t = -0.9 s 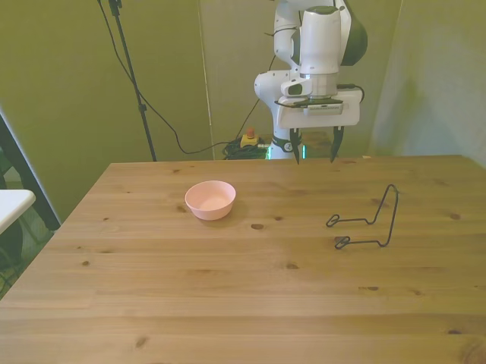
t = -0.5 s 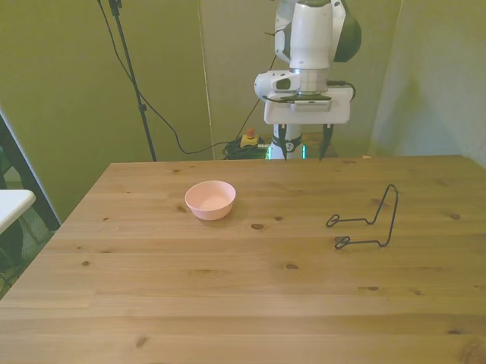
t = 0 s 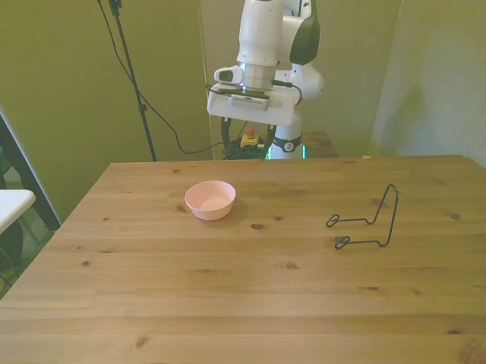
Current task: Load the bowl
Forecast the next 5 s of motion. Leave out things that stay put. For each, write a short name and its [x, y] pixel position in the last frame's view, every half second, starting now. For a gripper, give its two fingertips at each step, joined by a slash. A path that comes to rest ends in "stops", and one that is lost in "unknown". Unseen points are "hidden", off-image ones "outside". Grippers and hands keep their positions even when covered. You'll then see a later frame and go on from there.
pink bowl: [210, 200] [210, 200] [210, 200] [214, 198] [223, 193] [232, 188] [256, 186] [303, 187] [335, 189] [347, 193] [357, 201]
gripper: [230, 152]/[261, 157] [208, 180]/[238, 187] [207, 195]/[236, 203] [215, 199]/[236, 204] [224, 201]/[232, 203] [236, 199]/[236, 199] [282, 172]/[282, 172] [327, 179]/[327, 179] [362, 170]/[362, 170] [364, 173]/[364, 173] [374, 174]/[374, 174]

